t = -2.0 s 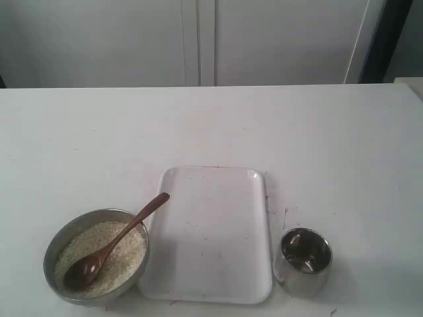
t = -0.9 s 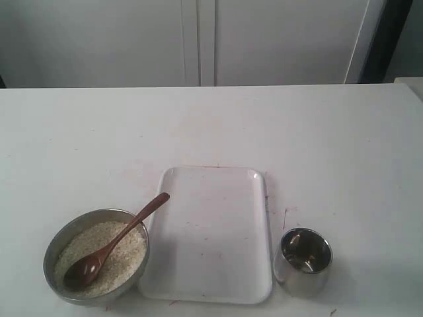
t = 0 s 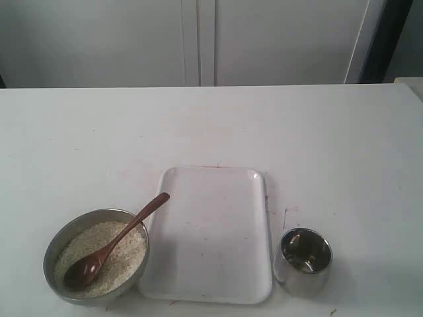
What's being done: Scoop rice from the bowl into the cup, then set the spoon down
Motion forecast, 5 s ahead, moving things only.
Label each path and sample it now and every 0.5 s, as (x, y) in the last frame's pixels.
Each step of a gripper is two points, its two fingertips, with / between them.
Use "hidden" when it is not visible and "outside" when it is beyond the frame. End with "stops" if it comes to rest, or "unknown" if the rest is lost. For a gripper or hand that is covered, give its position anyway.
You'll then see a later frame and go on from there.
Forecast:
robot's right gripper: outside outside outside (328, 92)/(328, 92) (277, 131)/(277, 131) (216, 192)/(216, 192) (167, 194)/(199, 198) (158, 199)/(191, 215) (148, 193)/(180, 208) (148, 199)/(178, 215) (139, 194)/(167, 209)

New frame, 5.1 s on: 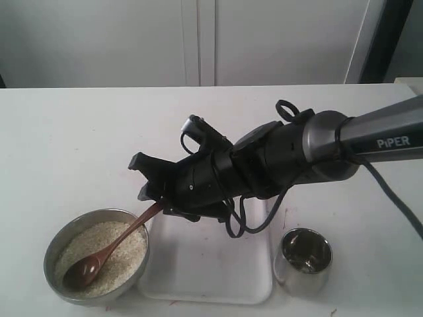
brown wooden spoon: (111, 248) (109, 246) (108, 245) (107, 245) (107, 246) (108, 247) (106, 248) (125, 254) (128, 245) (132, 228) (128, 213)
steel bowl of rice: (96, 257) (96, 257) (96, 257) (96, 257) (96, 257) (96, 257) (96, 257) (94, 262) (94, 267) stops
robot's right gripper: (139, 195)/(164, 209) (139, 200)/(158, 210) (138, 201)/(157, 211) (140, 198)/(159, 208) (138, 194)/(156, 204) (139, 200)/(157, 210) (132, 206)/(151, 215) (135, 207)/(142, 211) (127, 195)/(133, 197) (122, 182)/(128, 184) (111, 157)/(117, 158)

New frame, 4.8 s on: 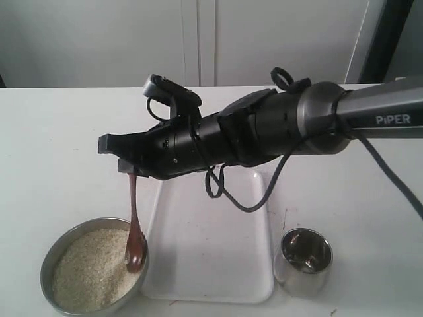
brown wooden spoon: (135, 218) (118, 205) (101, 194) (91, 179) (80, 158) (75, 144) (76, 158) (72, 175) (83, 191) (97, 202) (103, 207)
robot's right gripper: (118, 169)/(125, 170) (84, 160)/(90, 159) (56, 156)/(62, 153) (46, 157)/(52, 154) (22, 108)/(31, 105) (2, 99)/(11, 94) (50, 89)/(61, 90) (44, 107)/(53, 108) (73, 132)/(82, 132) (82, 146)/(90, 145) (86, 162)/(93, 160)

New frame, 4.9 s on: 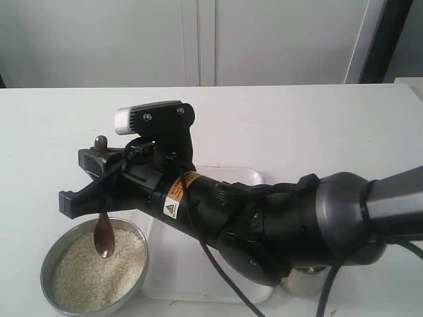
brown wooden spoon: (103, 205) (104, 213) (104, 220) (104, 226) (103, 232) (109, 232) (116, 230) (127, 223) (152, 209) (198, 186) (261, 177)
robot's right gripper: (84, 158)/(92, 155) (87, 166)/(94, 164) (89, 170)/(96, 169) (92, 177)/(100, 176) (102, 179)/(108, 180) (115, 175)/(121, 177) (135, 175)/(140, 178) (153, 168)/(157, 172) (172, 159)/(175, 163) (234, 133)/(236, 138) (309, 129)/(310, 134)

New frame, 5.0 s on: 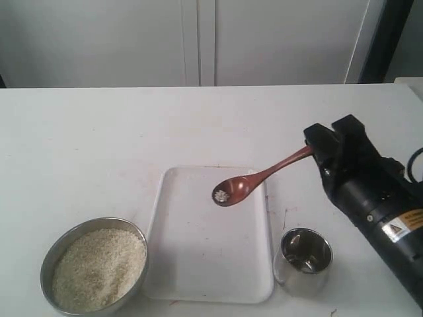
brown wooden spoon: (261, 177) (321, 190) (354, 202) (358, 209) (357, 209) (326, 190) (287, 166) (247, 175) (212, 203) (209, 216) (198, 225)
robot's right gripper: (309, 129)/(310, 134) (381, 146)/(381, 152) (416, 157)/(418, 162) (403, 157)/(407, 161) (388, 157)/(393, 160) (381, 156)/(386, 159) (300, 114)/(306, 115) (240, 117)/(247, 118) (196, 143)/(203, 144) (196, 161)/(203, 163) (192, 174)/(198, 175)

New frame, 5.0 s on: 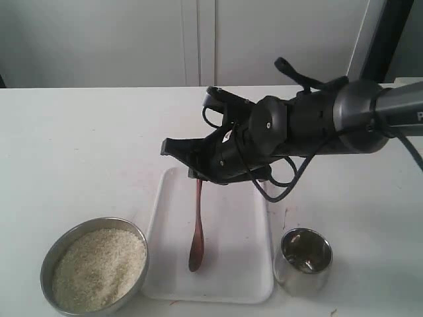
brown wooden spoon: (198, 225) (203, 234) (210, 238) (211, 237) (216, 241) stops
robot's right gripper: (192, 174)/(198, 175) (193, 184)/(198, 185) (195, 188)/(200, 188) (195, 187)/(201, 188) (198, 197)/(204, 197) (190, 197)/(212, 199) (190, 141)/(192, 141) (209, 44)/(209, 44) outside outside outside

